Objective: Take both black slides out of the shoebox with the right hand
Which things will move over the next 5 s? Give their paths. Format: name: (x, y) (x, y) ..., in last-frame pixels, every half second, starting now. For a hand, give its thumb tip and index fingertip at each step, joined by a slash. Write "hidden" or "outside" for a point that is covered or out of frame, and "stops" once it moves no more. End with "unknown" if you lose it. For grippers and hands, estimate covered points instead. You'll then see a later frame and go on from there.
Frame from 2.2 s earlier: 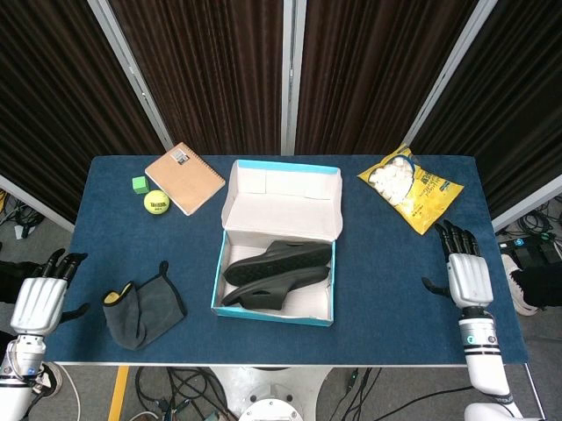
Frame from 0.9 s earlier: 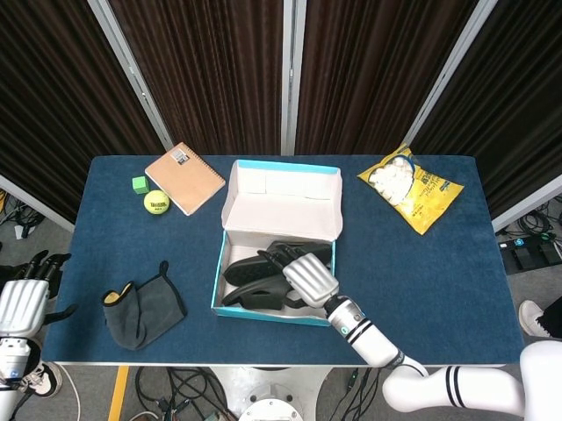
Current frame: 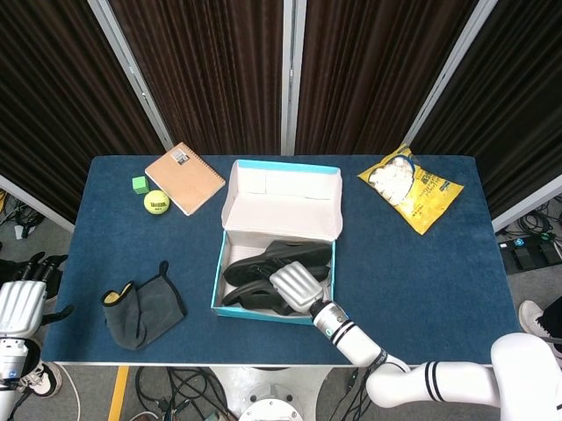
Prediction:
black slide sandal: (275, 289) (275, 292) (276, 288) (277, 266) (279, 268) (282, 282) (279, 286) (307, 262) (361, 224) (409, 231) (397, 229)
black slide sandal: (278, 261) (279, 262) (283, 263) (286, 251) (289, 257) (292, 267) (289, 275) (286, 279) stops
turquoise shoebox: (278, 243) (279, 243) (285, 245) (288, 242) (294, 244) (296, 250) (293, 256) stops
left robot hand: (73, 307)/(68, 256) (72, 307)/(67, 256) (73, 307)/(68, 256) (76, 306)/(72, 256) (76, 307)/(72, 256) (77, 308)/(73, 257) (78, 307)/(74, 256) (81, 307)/(78, 256) (85, 308)/(83, 257) (88, 309)/(86, 258) (88, 310)/(87, 261)
right robot hand: (270, 305)/(253, 268) (269, 305)/(257, 277) (269, 299)/(262, 272) (281, 278)/(272, 246) (284, 279)/(272, 249) (281, 288)/(267, 263) (280, 293)/(264, 270) (313, 276)/(301, 249) (370, 248)/(365, 211) (408, 233)/(428, 214) (398, 236)/(422, 209)

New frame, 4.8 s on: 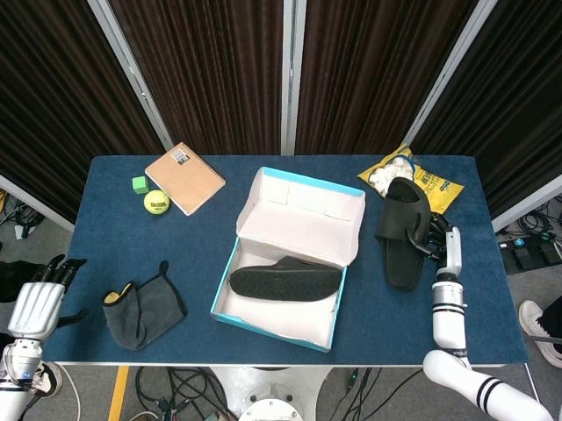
black slide sandal: (404, 232) (386, 223) (383, 228) stops
left robot hand: (88, 310)/(86, 261) (89, 310)/(88, 261) (89, 309)/(88, 258) (84, 309)/(83, 258) (77, 309)/(74, 257) (74, 309)/(71, 257) (73, 309)/(70, 257) (72, 309)/(68, 258) (71, 310)/(67, 258) stops
right robot hand: (407, 231)/(428, 216) (385, 245)/(414, 200) (358, 254)/(373, 189) (300, 285)/(283, 217) (267, 298)/(242, 245) (262, 297)/(241, 251) (263, 296)/(245, 257) (261, 296)/(242, 258) (258, 295)/(240, 258) (255, 293)/(239, 257) (255, 295)/(241, 265)

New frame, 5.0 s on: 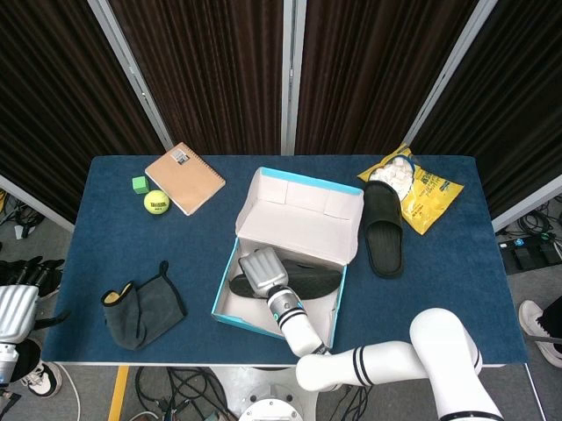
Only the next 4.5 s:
black slide sandal: (285, 282) (283, 276) (273, 263) (279, 242) (364, 231) (426, 260) (425, 266) (411, 263) (408, 266) (407, 268)
left robot hand: (69, 311)/(64, 261) (70, 311)/(66, 260) (75, 311)/(72, 259) (79, 310)/(77, 258) (85, 310)/(85, 259) (92, 315)/(95, 262) (95, 319)/(98, 266) (95, 317)/(98, 265) (96, 314)/(98, 262) (92, 311)/(92, 259)
right robot hand: (255, 295)/(241, 265) (251, 288)/(241, 263) (252, 276)/(241, 246) (274, 260)/(261, 225) (352, 249)/(352, 215) (402, 268)/(406, 235) (393, 270)/(398, 243) (381, 269)/(387, 236) (390, 274)/(397, 218) (423, 304)/(433, 243)

